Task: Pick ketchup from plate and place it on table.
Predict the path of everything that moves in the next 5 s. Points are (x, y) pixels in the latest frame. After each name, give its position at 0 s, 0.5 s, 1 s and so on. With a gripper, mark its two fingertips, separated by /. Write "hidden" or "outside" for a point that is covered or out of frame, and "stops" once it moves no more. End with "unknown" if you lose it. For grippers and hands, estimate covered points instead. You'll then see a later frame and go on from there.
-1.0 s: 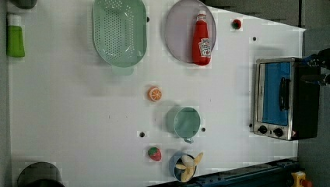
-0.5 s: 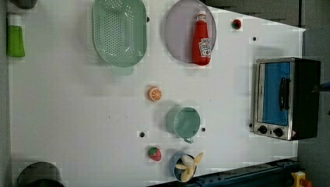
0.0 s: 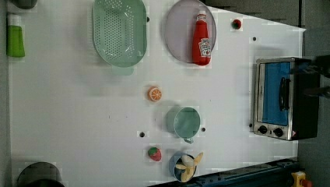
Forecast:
red ketchup bottle: (202, 40) (202, 40) (202, 40) (202, 40) (203, 38) (206, 37) (234, 38) (274, 55) (275, 79) (242, 93) (223, 92)
black robot gripper: (290, 71)/(303, 92) (230, 69)/(249, 78) (209, 58)/(227, 64) (194, 49)/(209, 53) (190, 50)/(206, 53) (194, 49)/(209, 52) (220, 51)/(237, 54) (257, 66)/(274, 69) (259, 87)/(275, 92) (229, 100)/(245, 105) (220, 96)/(236, 103)

